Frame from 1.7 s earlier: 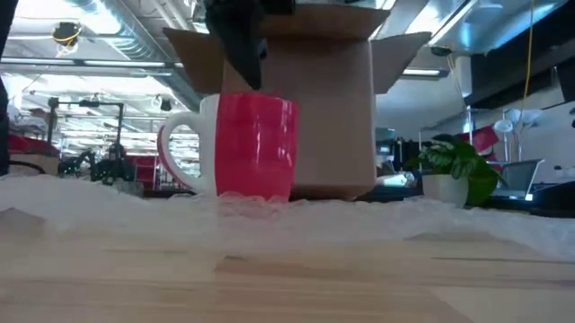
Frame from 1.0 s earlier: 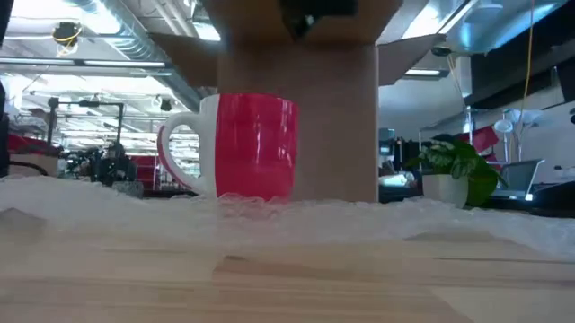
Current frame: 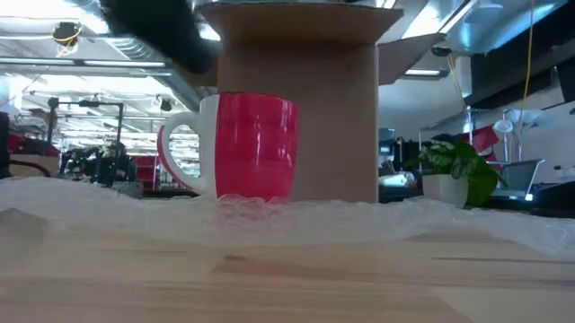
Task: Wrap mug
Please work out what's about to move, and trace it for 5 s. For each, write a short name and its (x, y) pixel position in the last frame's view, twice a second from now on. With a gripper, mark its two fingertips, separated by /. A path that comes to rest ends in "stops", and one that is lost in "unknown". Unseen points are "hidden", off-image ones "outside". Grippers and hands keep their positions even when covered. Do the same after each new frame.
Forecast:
bubble wrap sheet: (270, 220) (270, 220) (270, 220) (270, 220) (270, 220) (279, 214) (263, 194) (206, 177) (184, 175) (187, 165) (194, 163)
left gripper: (199, 74)/(212, 63) (99, 95)/(106, 88) (25, 116)/(27, 111) (50, 137)/(53, 130) (62, 148)/(67, 139) (58, 144)/(63, 136) (57, 135)/(63, 127) (57, 119)/(63, 111) (56, 114)/(61, 106) (53, 114)/(58, 106) (51, 115)/(57, 107)
right gripper: outside outside outside outside outside outside (423, 155)/(437, 164) (269, 79)/(301, 92) (233, 74)/(282, 82) (222, 69)/(270, 65) (232, 74)/(281, 70)

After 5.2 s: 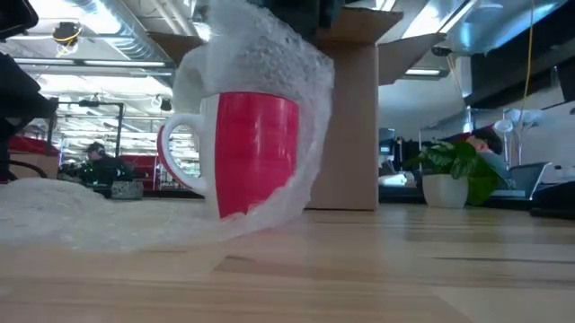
red and white mug: (241, 154) (241, 154) (242, 152) (243, 142) (226, 141) (211, 142) stops
bubble wrap sheet: (196, 163) (193, 168) (184, 179) (183, 188) (193, 202) (175, 202) stops
left gripper: (51, 115)/(57, 107) (22, 92)/(27, 73) outside (29, 138)/(33, 131) (88, 166)/(92, 156) (130, 112)/(135, 100) (175, 69)/(181, 56) (175, 55)/(187, 39) (93, 77)/(123, 53) (68, 81)/(76, 68) (93, 94)/(106, 77)
right gripper: (243, 76)/(292, 72) (247, 90)/(292, 90) (234, 97)/(276, 101) (236, 77)/(278, 84) (235, 63)/(270, 67) (220, 63)/(250, 65) (217, 63)/(245, 65) stops

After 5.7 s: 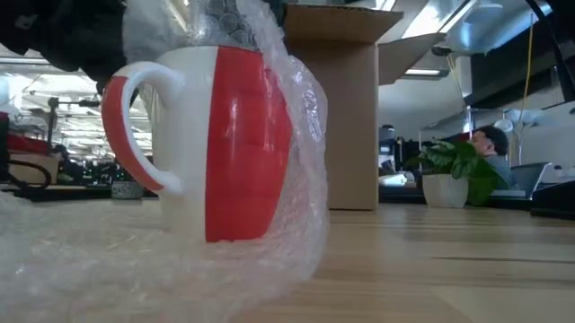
red and white mug: (211, 142) (222, 139) (230, 137) (234, 137) (239, 135) (240, 132) (241, 129) (236, 127) (227, 127) (218, 127) (205, 135)
bubble wrap sheet: (180, 199) (230, 196) (268, 193) (277, 198) (291, 202) (289, 194) (287, 187) (278, 184) (265, 184) (252, 184) (230, 199)
left gripper: (128, 112)/(148, 90) (128, 104)/(148, 88) (115, 92)/(131, 81) (67, 85)/(77, 74) (25, 86)/(33, 74) outside outside outside outside (112, 88)/(126, 76) (107, 60)/(139, 35)
right gripper: (220, 63)/(247, 65) (233, 59)/(261, 61) (243, 56)/(271, 58) (241, 56)/(270, 58) (238, 55)/(268, 58) (239, 52)/(269, 56) (240, 50)/(269, 54) (238, 47)/(267, 52) (234, 44)/(263, 49) (229, 40)/(259, 47) (221, 46)/(249, 52)

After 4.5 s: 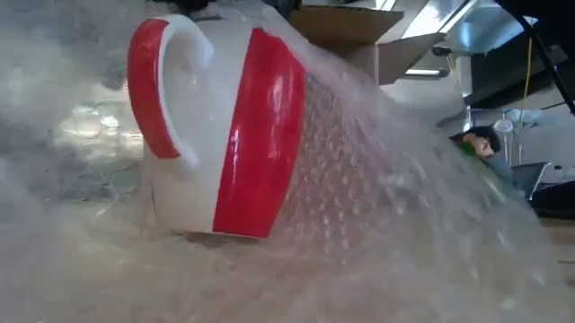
red and white mug: (218, 127) (205, 135) (204, 135) (204, 135) (204, 135) (206, 135) (208, 134) (209, 133) (206, 135) stops
bubble wrap sheet: (252, 184) (230, 199) (244, 209) (247, 211) (247, 211) (237, 200) (228, 188) (220, 180) (220, 181) (231, 194) (247, 211)
left gripper: (112, 88)/(126, 76) (107, 60)/(139, 35) (26, 65)/(49, 46) outside outside outside outside outside outside outside (11, 48)/(49, 16)
right gripper: (229, 40)/(259, 47) (221, 46)/(249, 52) (220, 47)/(249, 52) (220, 47)/(249, 52) (220, 47)/(249, 52) (215, 41)/(247, 45) (211, 36)/(244, 37) (211, 32)/(249, 32) (234, 34)/(282, 34) (247, 37)/(299, 39) (246, 37)/(296, 42)

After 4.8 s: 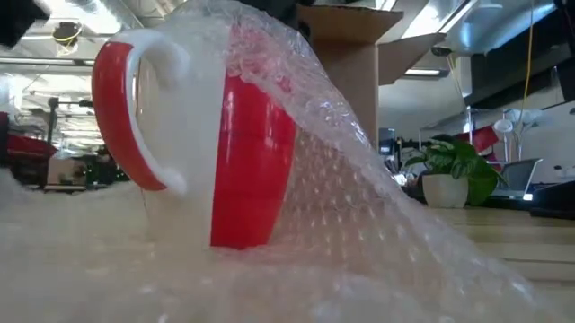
red and white mug: (204, 135) (204, 135) (204, 135) (206, 135) (208, 134) (211, 134) (213, 134) (228, 134) (239, 135) (244, 135) (229, 134)
bubble wrap sheet: (247, 211) (247, 211) (245, 209) (230, 193) (225, 180) (234, 176) (243, 173) (275, 167) (276, 170) (285, 170) (295, 169)
left gripper: (11, 48)/(49, 16) outside outside (76, 54)/(103, 38) (63, 57)/(86, 42) (40, 63)/(58, 49) (17, 69)/(30, 57) (28, 116)/(38, 106) (60, 128)/(84, 99) (96, 72)/(116, 53) (85, 80)/(103, 58)
right gripper: (247, 38)/(296, 43) (244, 36)/(295, 40) (237, 33)/(286, 34) (220, 23)/(267, 24) (211, 17)/(255, 19) (211, 15)/(253, 18) (211, 14)/(252, 16) (243, 17)/(323, 36) (266, 18)/(338, 22) (266, 29)/(315, 32) (254, 30)/(297, 34)

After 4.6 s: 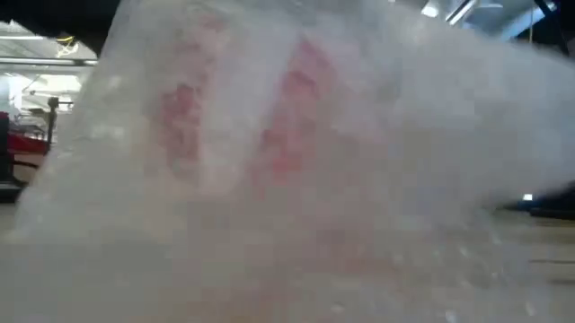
red and white mug: (244, 135) (225, 133) (205, 131) (198, 115) (183, 118) (168, 120) (153, 123) (158, 124) (162, 126) (165, 126) (175, 127)
bubble wrap sheet: (287, 170) (296, 168) (305, 166) (305, 166) (296, 167) (287, 168) (279, 169) (283, 165) (286, 163) (287, 164) (294, 163)
left gripper: (103, 58)/(121, 43) (81, 85)/(99, 62) (58, 112)/(76, 81) (58, 36)/(81, 18) outside outside outside outside outside outside outside
right gripper: (265, 31)/(310, 36) (252, 29)/(294, 34) (238, 27)/(279, 31) (252, 18)/(292, 27) (243, 18)/(283, 27) (234, 18)/(274, 27) (225, 18)/(265, 27) outside outside outside outside

